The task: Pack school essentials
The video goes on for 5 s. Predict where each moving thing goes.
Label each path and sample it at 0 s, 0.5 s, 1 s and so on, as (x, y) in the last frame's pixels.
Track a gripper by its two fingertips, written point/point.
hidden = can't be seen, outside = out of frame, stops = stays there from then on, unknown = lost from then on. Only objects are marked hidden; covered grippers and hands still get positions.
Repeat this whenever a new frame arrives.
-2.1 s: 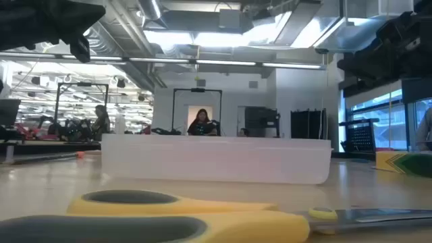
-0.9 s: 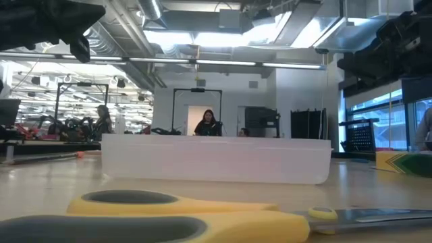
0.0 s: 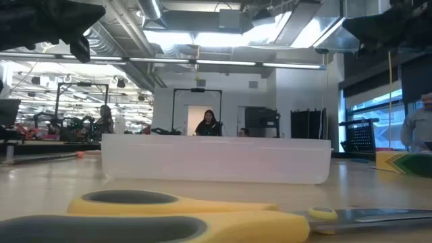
robot's left gripper: (104, 10)/(104, 10) (104, 10)/(104, 10) (104, 10)/(104, 10) (104, 10)/(104, 10) (107, 8)/(107, 8) (120, 9)/(120, 9) (131, 28)/(131, 28) (136, 26)/(136, 26) (138, 7)/(138, 7) outside (157, 7)/(157, 7)
robot's right gripper: (343, 23)/(342, 23) (325, 33)/(325, 33) (338, 31)/(338, 31) (346, 48)/(346, 48) (356, 61)/(356, 61) (353, 64)/(353, 64) (384, 73)/(384, 73) (425, 90)/(425, 90) (426, 91)/(427, 92) (417, 92)/(422, 96) (421, 96)/outside

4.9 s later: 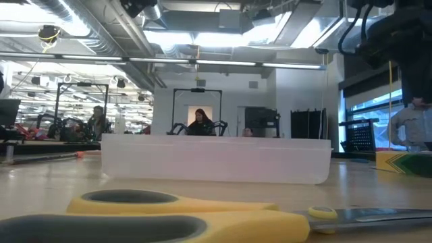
robot's right gripper: (422, 96)/outside (420, 96)/outside (404, 92)/(417, 100) (394, 93)/(408, 100) (388, 104)/(426, 112) (393, 128)/outside (402, 146)/outside (412, 161)/outside (402, 172)/outside (398, 173)/outside (396, 174)/outside

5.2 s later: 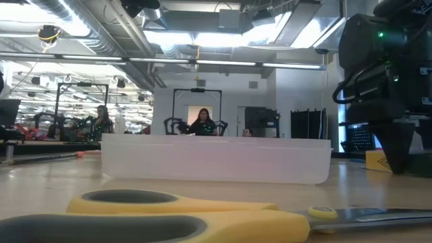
yellow and green crayon box: (406, 163) (396, 157) (349, 118) (269, 70) (247, 104) (247, 129) (247, 131) (247, 131) (247, 131) (250, 148) (252, 159)
robot's left gripper: (158, 7)/(158, 7) (158, 7)/(158, 7) (159, 5)/(159, 5) outside outside outside outside stops
robot's right gripper: (398, 173)/outside (386, 165)/(413, 167) (336, 119)/(350, 128) (261, 70)/(265, 88) (243, 107)/(240, 122) (249, 139)/(245, 146) (249, 139)/(245, 146) (249, 139)/(245, 146) (247, 137)/(245, 146) (253, 142)/(249, 149) (245, 130)/(241, 141)

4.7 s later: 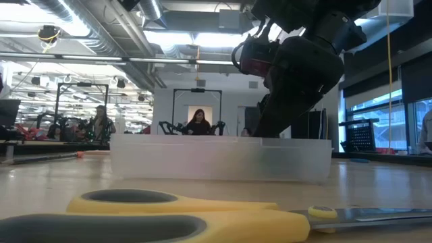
robot's right gripper: (254, 142)/(249, 150) (241, 118)/(239, 131) (246, 82)/(242, 98) (278, 80)/(264, 90) (291, 46)/(267, 76) (275, 5)/(254, 50) outside outside (138, 37)/(153, 85) (133, 145)/(153, 150) (138, 183)/(155, 174)

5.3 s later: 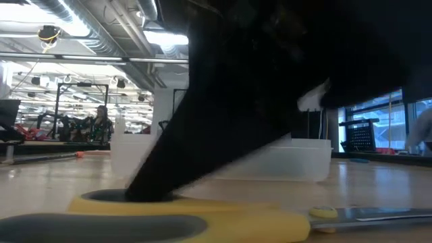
yellow-handled scissors: (199, 220) (200, 216) (197, 212) (197, 210) (196, 209) (197, 204) (167, 136) (149, 80) (162, 84) (178, 107) (194, 131)
robot's right gripper: (138, 194)/(157, 181) (144, 204)/(160, 190) (152, 204)/(160, 195) (155, 204)/(160, 198) (156, 205)/(159, 202) (159, 192)/(161, 189) (136, 148)/(140, 148) (117, 80)/(122, 84) (139, 108)/(143, 109) (162, 122)/(165, 122) (172, 138)/(175, 137)

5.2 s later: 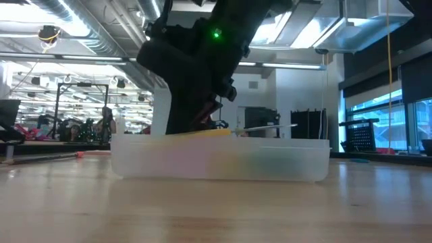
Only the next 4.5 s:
yellow-handled scissors: (200, 140) (199, 150) (197, 160) (196, 166) stops
robot's left gripper: outside outside outside outside outside (49, 46)/(49, 46) (69, 61)/(69, 61) (72, 94)/(72, 94) (88, 115)/(88, 115) (89, 116)/(89, 116)
robot's right gripper: (171, 138)/(174, 137) (170, 144)/(173, 144) (169, 146)/(174, 145) (170, 138)/(180, 138) (194, 39)/(200, 45) outside outside outside (242, 6)/(241, 11) (240, 8)/(239, 13)

